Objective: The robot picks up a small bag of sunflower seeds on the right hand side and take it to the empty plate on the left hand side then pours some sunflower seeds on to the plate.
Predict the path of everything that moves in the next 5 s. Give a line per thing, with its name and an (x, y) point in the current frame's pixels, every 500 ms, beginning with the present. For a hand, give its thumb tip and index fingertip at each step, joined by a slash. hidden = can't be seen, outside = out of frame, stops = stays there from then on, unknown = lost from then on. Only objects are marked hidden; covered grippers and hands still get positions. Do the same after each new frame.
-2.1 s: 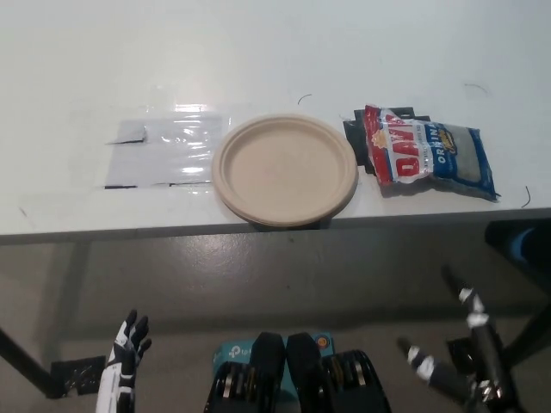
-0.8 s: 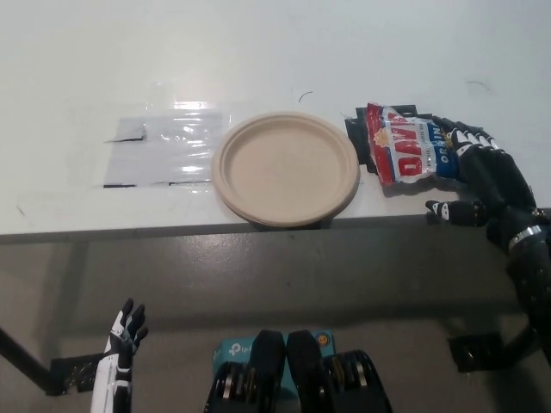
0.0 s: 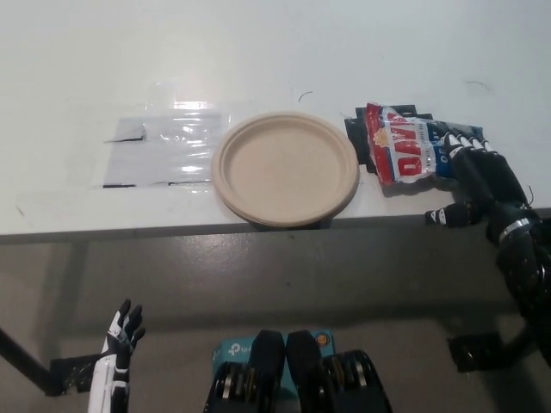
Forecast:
left robot hand: (124, 343)/(127, 301) (124, 345)/(127, 303) (123, 350)/(126, 307) (121, 354)/(124, 313) (121, 356)/(123, 315) (121, 355)/(124, 314) (121, 355)/(124, 314) (121, 355)/(124, 314) (121, 355)/(124, 314) (121, 355)/(124, 314) (117, 357)/(120, 313)
right robot hand: (427, 216)/(436, 132) (423, 214)/(432, 121) (431, 182)/(445, 89) (449, 197)/(464, 98) (453, 209)/(464, 115) (443, 192)/(458, 100) (440, 186)/(461, 98) (443, 191)/(462, 109) (435, 188)/(450, 105) (425, 173)/(438, 115) (438, 170)/(445, 124)

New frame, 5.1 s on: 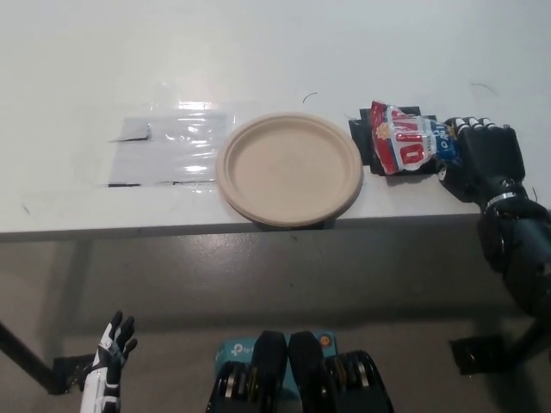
red, white and blue sunflower seed bag: (431, 145) (436, 133) (429, 118) (391, 112) (347, 108) (328, 106) (328, 114) (325, 91) (328, 88) (321, 99) (322, 120)
left robot hand: (115, 357)/(119, 313) (116, 357)/(120, 313) (116, 357)/(120, 313) (115, 355)/(119, 311) (113, 353)/(117, 309) (113, 349)/(117, 305) (113, 348)/(117, 305) (114, 338)/(119, 293) (114, 336)/(121, 292) (118, 337)/(124, 292) (122, 339)/(129, 296)
right robot hand: (441, 169)/(447, 126) (434, 161)/(452, 111) (420, 145)/(441, 92) (393, 137)/(401, 85) (362, 132)/(356, 80) (350, 121)/(333, 76) (346, 129)/(338, 93) (347, 110)/(334, 71) (350, 103)/(333, 65) (348, 112)/(326, 74) (351, 128)/(323, 93)

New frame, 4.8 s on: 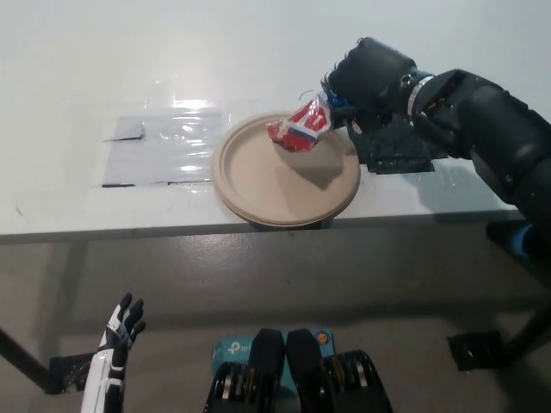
red, white and blue sunflower seed bag: (319, 110) (325, 136) (322, 124) (328, 109) (347, 103) (367, 97) (402, 93) (408, 111) (407, 129) (402, 140) (399, 145)
left robot hand: (121, 339)/(128, 295) (122, 340)/(130, 297) (122, 340)/(130, 297) (122, 340)/(130, 297) (121, 344)/(130, 301) (120, 355)/(128, 310) (119, 357)/(128, 312) (117, 358)/(125, 312) (114, 362)/(122, 316) (111, 366)/(118, 320) (106, 369)/(113, 322)
right robot hand: (349, 122)/(324, 84) (354, 138)/(323, 106) (349, 122)/(320, 93) (354, 112)/(330, 80) (365, 119)/(353, 76) (378, 118)/(364, 61) (406, 116)/(401, 69) (415, 131)/(410, 78) (421, 148)/(415, 92) (420, 164)/(411, 108) (413, 173)/(401, 120)

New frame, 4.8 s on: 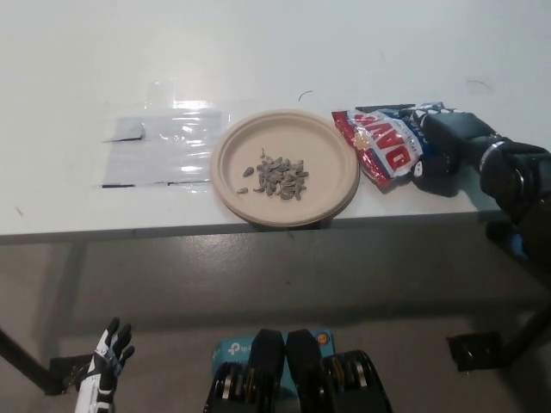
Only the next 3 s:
left robot hand: (108, 367)/(116, 320) (101, 372)/(108, 324) (98, 370)/(105, 324) (97, 368)/(104, 321) (103, 344)/(111, 298) (122, 303)/(131, 258) (142, 269)/(153, 224)
right robot hand: (414, 169)/(402, 113) (411, 180)/(400, 132) (415, 184)/(413, 131) (417, 141)/(415, 61) (422, 153)/(433, 41) (417, 223)/(445, 98) (404, 304)/(444, 186)

